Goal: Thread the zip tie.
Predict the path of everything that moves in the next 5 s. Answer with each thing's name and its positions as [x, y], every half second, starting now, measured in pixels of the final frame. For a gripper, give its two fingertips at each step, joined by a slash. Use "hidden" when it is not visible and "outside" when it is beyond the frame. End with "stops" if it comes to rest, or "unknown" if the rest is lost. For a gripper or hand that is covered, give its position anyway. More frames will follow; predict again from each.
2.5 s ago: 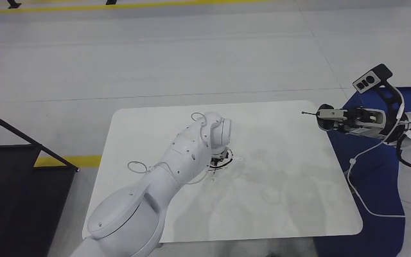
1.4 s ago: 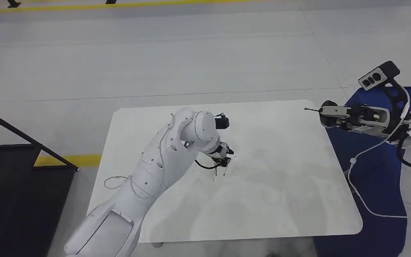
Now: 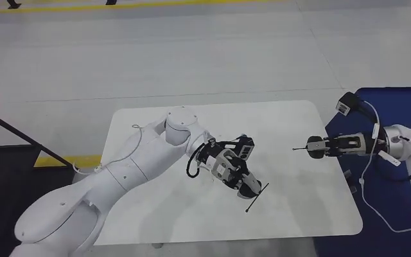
black zip tie: [308, 148] [300, 170] [292, 193] [291, 197] [291, 204] [291, 208] [290, 213] stops
black zip tie: [258, 197] [261, 206] [265, 215] [268, 221] [270, 224] [270, 226] [270, 232] stops
robot's left gripper: [262, 194]/[262, 194] [263, 195]/[263, 195] [270, 211]/[270, 211] [273, 219]/[273, 219] [275, 221]/[275, 220] [275, 220]/[275, 220] [276, 230]/[276, 230] stops
robot's right gripper: [305, 147]/[305, 148] [302, 150]/[302, 150] [289, 193]/[289, 193] [288, 199]/[288, 199] [288, 206]/[288, 206] [290, 207]/[290, 207] [287, 216]/[287, 216] stops

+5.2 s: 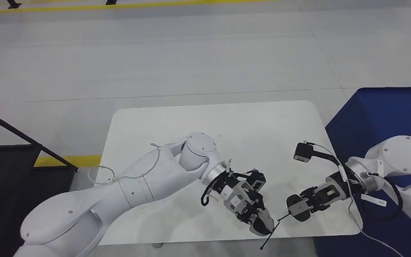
black zip tie: [292, 213] [292, 213] [292, 213] [292, 213] [292, 213] [290, 214] [291, 214] [292, 214] [289, 214] [293, 203] [301, 192]
black zip tie: [270, 235] [268, 233] [268, 234] [269, 234] [272, 233] [276, 232] [277, 230] [274, 229] [275, 223] [280, 210] [286, 199]
robot's left gripper: [275, 233]/[276, 232] [274, 231]/[274, 231] [273, 231]/[273, 231] [274, 231]/[274, 231] [277, 229]/[277, 229] [283, 228]/[283, 228] [281, 226]/[282, 226] [278, 225]/[279, 224] [278, 227]/[278, 226] [258, 232]/[283, 193] [261, 230]/[281, 177]
robot's right gripper: [289, 214]/[289, 214] [289, 214]/[289, 214] [289, 214]/[289, 214] [289, 214]/[289, 214] [289, 214]/[289, 214] [287, 214]/[287, 214] [288, 214]/[288, 214] [288, 215]/[288, 215] [287, 218]/[287, 218] [294, 200]/[293, 200] [301, 190]/[301, 190]

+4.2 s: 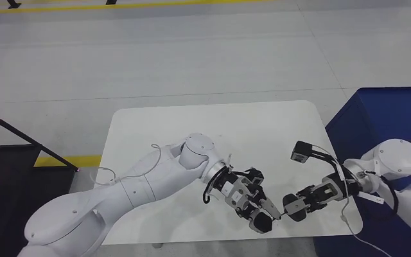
black zip tie: [287, 213] [297, 197] [312, 184] [324, 169] [324, 159] [316, 152] [305, 158] [303, 159] [301, 159] [299, 158] [297, 158]
black zip tie: [276, 220] [283, 204] [297, 190] [308, 174] [308, 163] [300, 156] [290, 161] [288, 163] [286, 162] [284, 162] [282, 162]
robot's left gripper: [272, 231]/[282, 218] [255, 229]/[281, 185] [265, 222]/[272, 154] [264, 201]/[260, 131] [255, 172]/[264, 148] [258, 195]/[270, 176] [256, 205]/[274, 187] [252, 197]/[267, 178] [285, 221]/[254, 156] [273, 179]/[251, 162] [273, 179]/[262, 170]
robot's right gripper: [285, 213]/[285, 213] [296, 197]/[295, 197] [314, 178]/[314, 178] [317, 172]/[317, 172] [324, 159]/[324, 159] [317, 150]/[317, 150] [301, 158]/[301, 159] [301, 158]/[301, 159] [301, 158]/[301, 159] [301, 158]/[301, 159] [295, 158]/[295, 158]

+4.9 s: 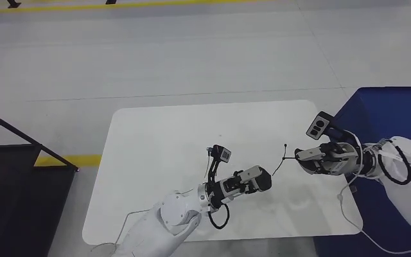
black zip tie: [297, 158] [295, 157] [293, 157] [293, 156] [300, 155] [307, 155] [310, 163] [312, 187] [290, 181] [252, 166] [228, 150]
black zip tie: [283, 161] [280, 163] [277, 164] [276, 165] [280, 166] [285, 167] [284, 178] [279, 207] [263, 199] [238, 179] [222, 161]
robot's left gripper: [270, 177]/[259, 169] [278, 173]/[268, 164] [280, 169]/[275, 165] [276, 169]/[276, 168] [282, 178]/[282, 177] [255, 172]/[239, 155] [241, 170]/[221, 154] [241, 166]/[209, 141] [241, 166]/[209, 141] [189, 128]/[143, 119] [188, 128]/[141, 120]
robot's right gripper: [296, 158]/[295, 158] [294, 157]/[294, 158] [290, 158]/[290, 158] [292, 151]/[291, 151] [293, 151]/[293, 151] [307, 152]/[306, 152] [303, 159]/[303, 160] [309, 193]/[309, 194] [299, 184]/[298, 185] [263, 150]/[263, 150] [225, 145]/[225, 146]

